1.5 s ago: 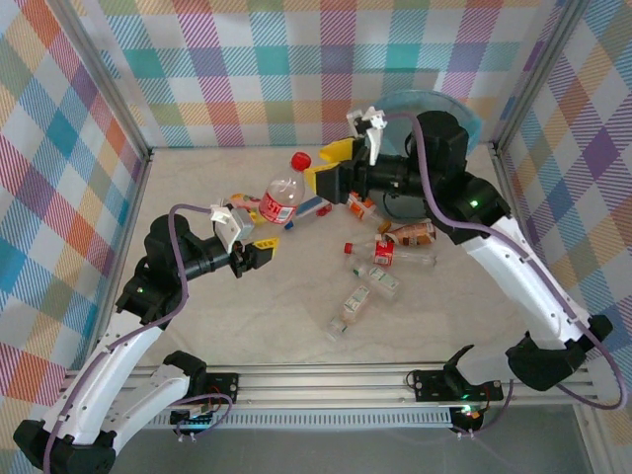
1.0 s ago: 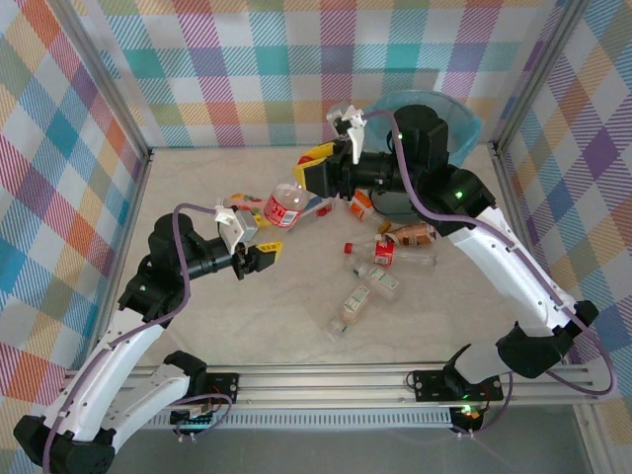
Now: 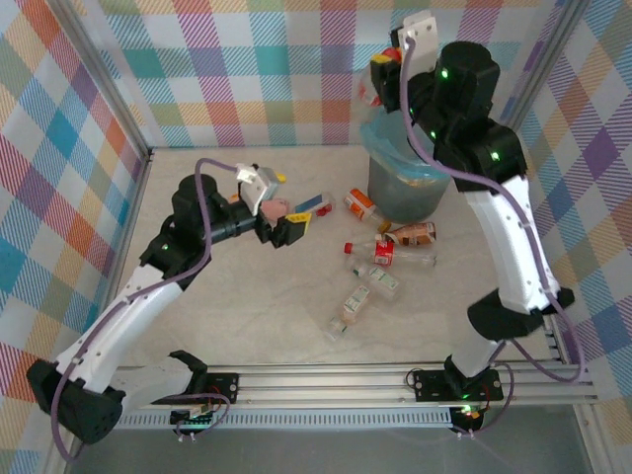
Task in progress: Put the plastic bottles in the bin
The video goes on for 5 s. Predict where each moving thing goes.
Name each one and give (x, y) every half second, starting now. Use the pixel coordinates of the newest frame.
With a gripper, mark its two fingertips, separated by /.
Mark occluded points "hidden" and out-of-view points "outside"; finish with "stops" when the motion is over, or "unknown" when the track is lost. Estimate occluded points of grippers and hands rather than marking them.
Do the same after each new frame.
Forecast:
large red-label cola bottle: (373, 87) (388, 111) (404, 136) (411, 149) (408, 146) stops
clear bottle with pale label: (351, 309) (351, 309) (351, 309) (351, 309) (351, 309) (351, 309) (351, 309) (351, 309) (349, 309) (346, 296) (331, 274)
robot's left gripper: (286, 181)/(310, 214) (300, 172)/(325, 199) (301, 177)/(326, 204) (304, 181)/(328, 205) (303, 181)/(328, 205) (300, 189)/(325, 211) (333, 260)/(355, 286) (337, 306)/(360, 329) (335, 309)/(356, 328) (333, 308)/(348, 322) (323, 284)/(337, 301)
robot's right gripper: (379, 57)/(394, 51) (388, 84)/(400, 81) (401, 116)/(411, 115) (400, 125)/(421, 126) (400, 105)/(429, 110) (377, 134)/(403, 134) (390, 209)/(416, 204) (401, 230)/(428, 223) (400, 232)/(427, 226) (400, 233)/(427, 226) (378, 237)/(398, 224)

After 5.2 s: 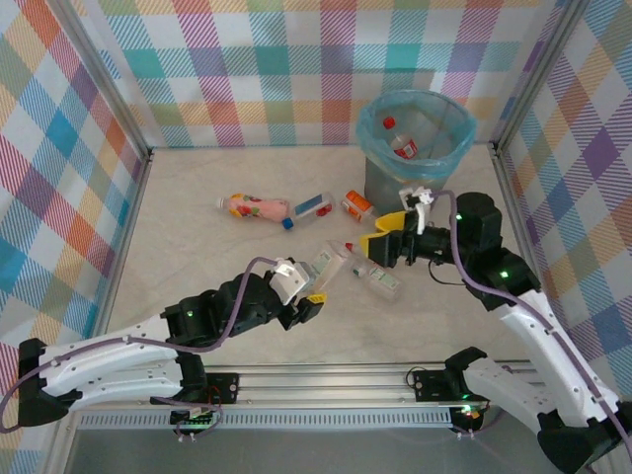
clear bottle with pale label: (322, 265) (315, 262) (311, 258) hidden hidden hidden hidden hidden hidden hidden hidden
robot's left gripper: (310, 275)/(324, 294) (301, 268)/(315, 287) (298, 266)/(313, 286) (292, 256)/(316, 285) (292, 239)/(323, 272) (314, 244)/(342, 274) (302, 238)/(334, 264) (297, 240)/(329, 265) (297, 240)/(329, 264) (300, 241)/(329, 269) (350, 260)/(351, 299)
robot's right gripper: (360, 240)/(375, 224) (327, 255)/(339, 234) (319, 261)/(330, 243) (318, 250)/(327, 238) (359, 161)/(381, 147) (404, 119)/(429, 112) (392, 141)/(413, 135) (386, 154)/(411, 152) (385, 143)/(414, 143) (401, 117)/(433, 121) (419, 163)/(449, 164)

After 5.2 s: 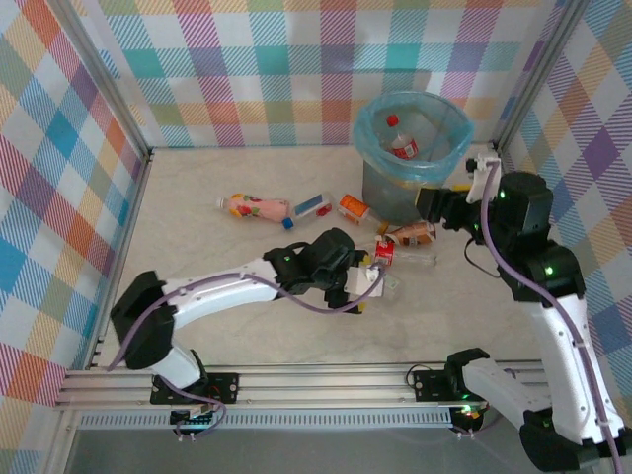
clear bottle with green-white label: (377, 279) (377, 279) (376, 279) (373, 281) (377, 268) (377, 239) (363, 226) (361, 218) (364, 198) hidden hidden
robot's left gripper: (367, 266)/(363, 300) (382, 260)/(376, 290) (378, 269)/(371, 297) (372, 277)/(367, 298) (369, 268)/(367, 290) (361, 228)/(370, 250) (353, 221)/(364, 242) (349, 217)/(362, 239) (330, 205)/(352, 239) (311, 203)/(336, 236) (302, 209)/(328, 242)
robot's right gripper: (422, 189)/(452, 187) (427, 217)/(459, 209) (425, 219)/(458, 210) (422, 219)/(455, 210) (420, 218)/(451, 209) (405, 209)/(430, 202) (375, 219)/(398, 212) (362, 221)/(382, 214) (373, 193)/(393, 186) (407, 118)/(434, 112) (390, 138)/(412, 132)

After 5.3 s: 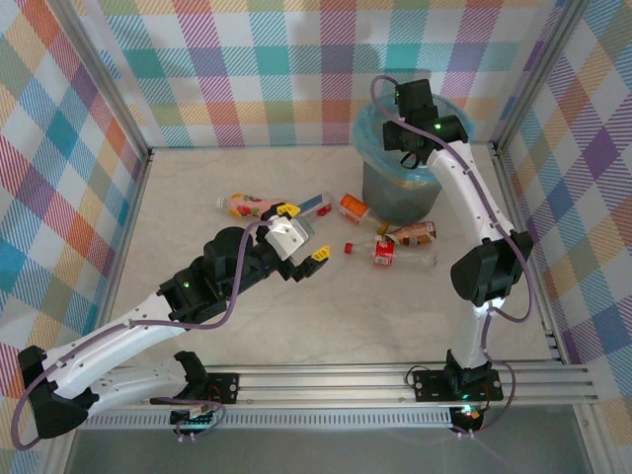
robot's left gripper: (299, 211)/(325, 243) (299, 211)/(325, 243) (301, 213)/(327, 245) (301, 214)/(326, 245) (318, 224)/(338, 254) (344, 227)/(356, 257) (358, 231)/(366, 259) (361, 241)/(367, 267) (363, 244)/(368, 268) stops
robot's right gripper: (394, 136)/(417, 133) (393, 157)/(419, 157) (392, 152)/(424, 156) (401, 130)/(436, 137) (402, 145)/(432, 150) (414, 210)/(444, 206) (418, 222)/(451, 215) (410, 232)/(444, 225) (411, 237)/(446, 229) stops

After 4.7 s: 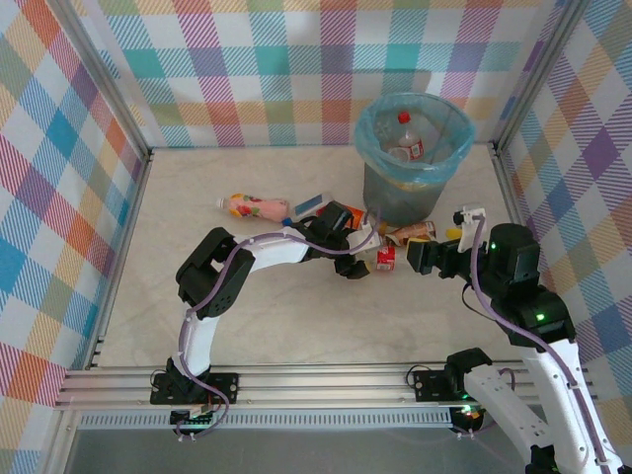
slim red-label cola bottle: (393, 258) (393, 260) (394, 256) (396, 258) (386, 253) (366, 229) (351, 216) (350, 226) (365, 209) (399, 157) (415, 145)
robot's left gripper: (363, 248)/(367, 268) (362, 249)/(367, 269) (359, 253)/(364, 267) (360, 261)/(362, 270) (349, 262)/(351, 272) (325, 244)/(330, 254) (309, 237)/(315, 248) (312, 249)/(317, 261) (310, 247)/(316, 262) (288, 228)/(303, 249) (285, 229)/(301, 250)
robot's right gripper: (410, 239)/(445, 232) (409, 241)/(443, 233) (409, 239)/(443, 232) (409, 239)/(443, 232) (410, 237)/(444, 230) (402, 215)/(432, 210) (383, 206)/(403, 206) (380, 200)/(396, 200) (384, 198)/(395, 198) (424, 133)/(447, 128) (421, 114)/(448, 111)

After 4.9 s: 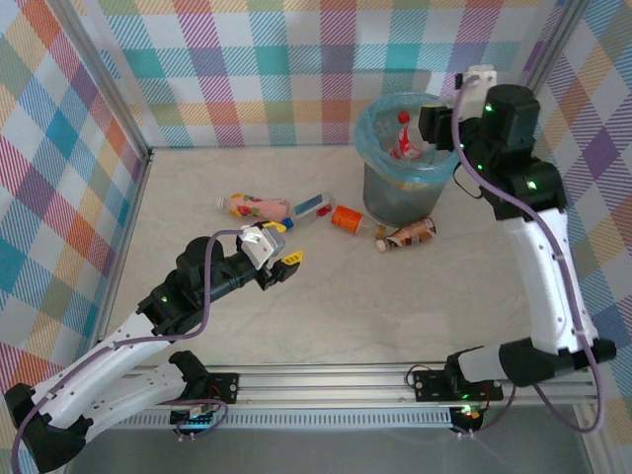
slim red-label cola bottle: (416, 144) (411, 150) (401, 158) (399, 158) (398, 158) (400, 154) stops
robot's left gripper: (285, 229)/(301, 250) (286, 230)/(301, 251) (287, 230)/(303, 251) (288, 231)/(303, 252) (288, 231)/(303, 252) (291, 233)/(306, 253) (288, 202)/(308, 216) (290, 215)/(308, 222) stops
robot's right gripper: (428, 109)/(455, 105) (406, 125)/(430, 123) (388, 143)/(409, 140) (381, 146)/(403, 143) (378, 136)/(413, 134) (390, 126)/(424, 125) (390, 182)/(417, 181) (384, 203)/(409, 202) stops

